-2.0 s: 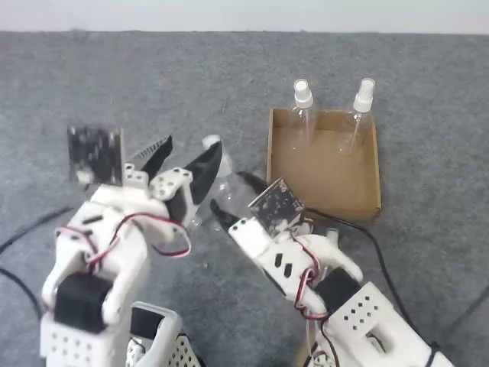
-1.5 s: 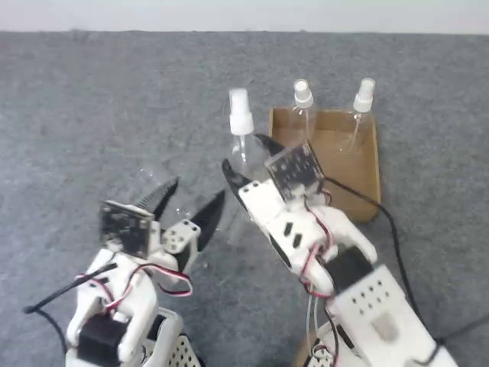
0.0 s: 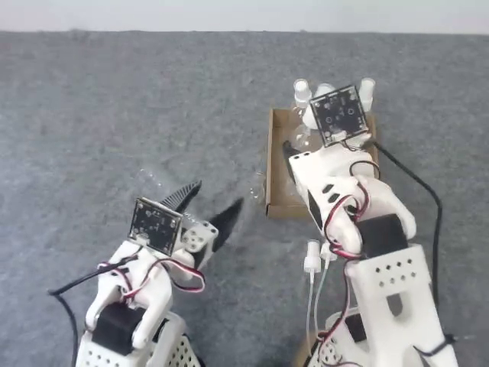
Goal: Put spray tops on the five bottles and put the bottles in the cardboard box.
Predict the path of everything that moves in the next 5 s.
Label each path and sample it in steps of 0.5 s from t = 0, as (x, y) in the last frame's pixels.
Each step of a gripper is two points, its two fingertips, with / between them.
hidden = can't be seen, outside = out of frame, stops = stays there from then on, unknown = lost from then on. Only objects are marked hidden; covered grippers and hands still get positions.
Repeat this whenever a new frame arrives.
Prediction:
left gripper: (201, 181)/(243, 198) (161, 163)/(166, 163) (171, 166)/(176, 167) (176, 168)/(182, 169) (176, 168)/(182, 169) (176, 168)/(182, 169) (176, 168)/(182, 169) (176, 168)/(182, 169) (177, 168)/(182, 169) (177, 169)/(183, 170) (171, 168)/(176, 168)
right gripper: (286, 141)/(322, 130) (284, 130)/(319, 123) (283, 135)/(316, 128) (282, 138)/(315, 131) (283, 136)/(317, 130) (287, 136)/(322, 130) (288, 137)/(326, 130) (288, 138)/(336, 128) (289, 134)/(343, 122) (288, 123)/(346, 110) (280, 124)/(337, 110)

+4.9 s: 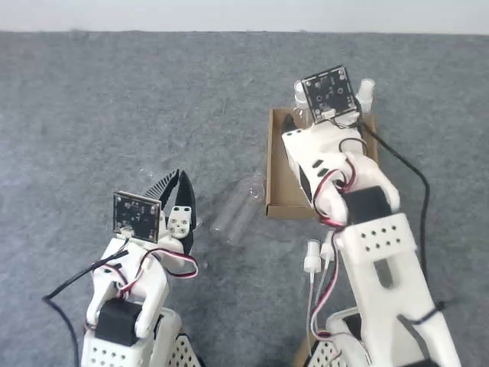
clear bottle with white spray top: hidden (311, 158) (311, 158) (309, 165) (306, 173) (307, 172) (308, 171) (309, 172) (311, 172) stops
clear plastic bottle: (239, 208) (239, 208) (239, 208) (239, 208) (239, 208) (238, 208) hidden hidden hidden hidden (227, 208)
shallow cardboard box: (323, 164) (323, 164) (323, 164) (322, 168) (319, 173) stops
clear bottle with white spray top: (358, 118) (358, 118) (358, 118) (358, 122) (358, 129) stops
left gripper: (178, 170)/(183, 171) (141, 162)/(148, 160) (100, 164)/(107, 163) (84, 169)/(91, 169) (87, 171)/(94, 171) (89, 179)/(96, 179) (90, 184)/(97, 184) (92, 186)/(99, 187) stops
right gripper: (288, 114)/(348, 101) (249, 163)/(297, 147) (226, 195)/(269, 185) (219, 204)/(264, 202) (215, 202)/(263, 204) (211, 187)/(259, 190) (210, 186)/(257, 193) (210, 195)/(257, 207) (212, 203)/(259, 218) (219, 206)/(254, 216) (212, 213)/(243, 215)

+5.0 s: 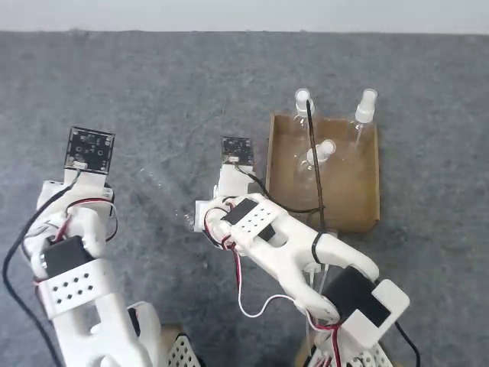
clear plastic bottle: (227, 208) (215, 196) (198, 188) (363, 173) (437, 188) hidden hidden hidden hidden hidden hidden
white spray top with tube: (311, 287) (311, 287) (311, 287) (311, 287) (311, 287) (311, 287) (309, 286) (286, 277) (249, 250) (228, 229) (228, 229)
left gripper: (93, 188)/(100, 189) (93, 188)/(100, 189) (100, 194)/(108, 195) (186, 212)/(199, 219) (232, 229)/(252, 243) (271, 245)/(295, 263) (291, 255)/(309, 269) (280, 254)/(292, 262) (242, 239)/(251, 244) (208, 224)/(220, 232) (215, 225)/(233, 240)
right gripper: (212, 213)/(243, 215) (205, 214)/(236, 206) (202, 212)/(228, 190) (358, 199)/(389, 184) (429, 212)/(459, 205) (454, 224)/(484, 220) (452, 229)/(483, 224) stops

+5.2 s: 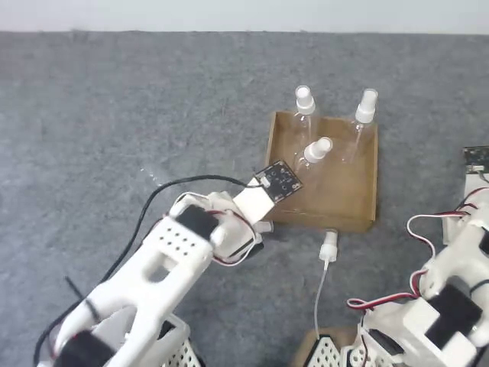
white spray top with tube: (228, 229) (228, 229) hidden (196, 222) (215, 223) (227, 229) stops
white spray top with tube: (324, 275) (324, 275) (324, 275) (324, 275) (324, 275) (324, 275) (319, 275) (310, 274) (302, 274) (253, 229) hidden
left gripper: (228, 229)/(248, 246) (235, 219)/(253, 238) (238, 225)/(249, 235) (209, 207)/(223, 215) (206, 196)/(229, 208) (268, 221)/(292, 237) (302, 240)/(323, 257) (305, 246)/(321, 260) (307, 253)/(318, 262) (248, 222)/(258, 228) (222, 207)/(235, 212)
right gripper: (455, 230)/(486, 226) (455, 230)/(486, 226) (455, 230)/(486, 226) (455, 230)/(486, 226) (455, 230)/(486, 226) (461, 234)/(487, 229) (465, 237)/(487, 231) stops

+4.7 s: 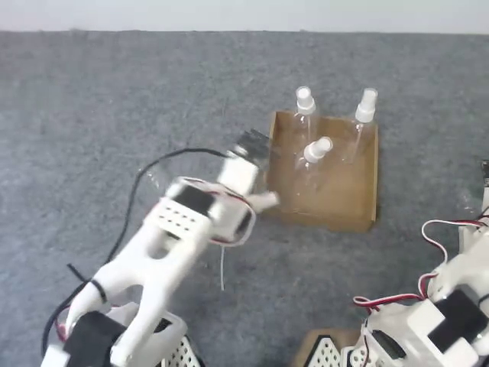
clear plastic bottle: (475, 216) (475, 216) (475, 216) (475, 216) hidden hidden hidden hidden (452, 130) (359, 155) (277, 187)
white spray top with tube: (227, 229) (226, 230) (226, 230) (220, 229) (201, 215) (188, 211) (183, 216) (182, 219) (183, 214) (159, 187) (146, 165)
white spray top with tube: (234, 211) hidden hidden hidden hidden (199, 187) stops
left gripper: (225, 210)/(234, 215) (221, 205)/(236, 211) (217, 200)/(238, 207) (215, 195)/(237, 202) (203, 180)/(217, 184) (183, 173)/(198, 176) (176, 178)/(191, 180) (175, 181)/(190, 183) (175, 173)/(190, 175) (146, 134)/(163, 133) (126, 107)/(144, 104)
right gripper: (465, 237)/(487, 231) (464, 237)/(487, 231) (463, 236)/(487, 231) (462, 236)/(487, 231) (461, 239)/(487, 233) (463, 224)/(487, 219) (459, 207)/(485, 205) (449, 202)/(478, 201) (438, 176)/(470, 173) (347, 180)/(378, 166) (266, 207)/(294, 185)

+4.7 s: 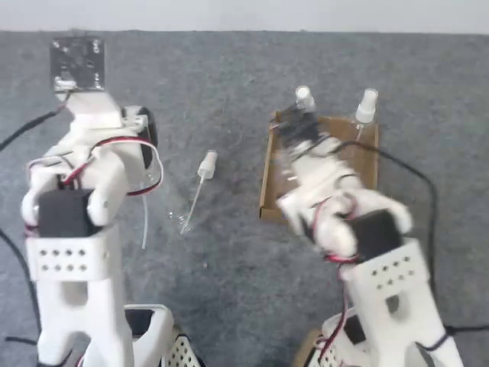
clear plastic bottle: (296, 172) (264, 197) (232, 223) (212, 238) (212, 238) (212, 238) (213, 235) (216, 223) (219, 220) (222, 217) (236, 201)
white spray top with tube: (143, 172) (148, 161) (154, 150) (157, 143) (152, 143) (150, 141) (159, 152) (188, 185) (199, 192) (209, 199) (223, 178)
left gripper: (127, 112)/(144, 109) (126, 104)/(144, 100) (125, 96)/(144, 91) (123, 91)/(144, 85) (116, 92)/(136, 85) (114, 89)/(134, 82) (125, 102)/(145, 95) (156, 135)/(178, 129) (157, 135)/(184, 132) (157, 135)/(191, 135) (141, 154)/(175, 154)
right gripper: (289, 195)/(318, 175) (250, 215)/(278, 192) (211, 234)/(239, 209) (188, 246)/(215, 219) (188, 246)/(215, 219) (188, 246)/(215, 219) (189, 243)/(216, 216) (193, 229)/(223, 202) (194, 224)/(224, 196) (195, 220)/(225, 190) (210, 196)/(245, 170)

